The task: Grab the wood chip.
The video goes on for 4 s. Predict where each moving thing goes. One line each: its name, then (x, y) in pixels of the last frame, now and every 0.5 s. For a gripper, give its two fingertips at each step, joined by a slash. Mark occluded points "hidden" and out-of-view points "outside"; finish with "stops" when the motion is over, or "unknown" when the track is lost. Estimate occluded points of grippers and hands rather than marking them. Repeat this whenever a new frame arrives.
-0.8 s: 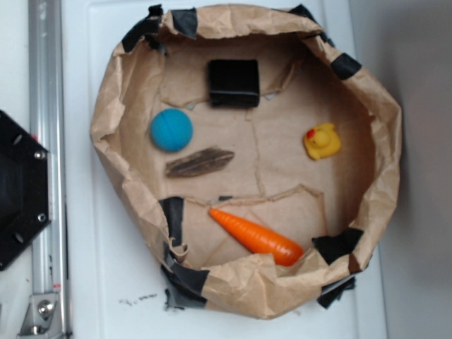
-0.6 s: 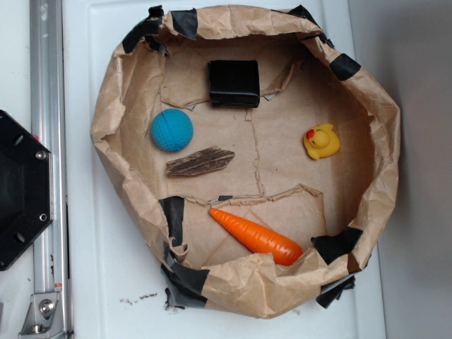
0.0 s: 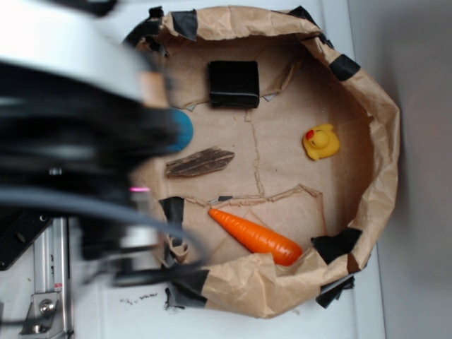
blue ball: (172, 130) hidden (172, 130) hidden hidden hidden (178, 134) hidden (244, 141)
black robot gripper: (106, 92)/(106, 162) (230, 95)/(229, 161) (194, 109)/(191, 169) (200, 118)/(198, 172) (201, 122)/(199, 174) (202, 125)/(200, 172) (202, 133)/(199, 164) (197, 119)/(195, 138) (191, 84)/(190, 104)

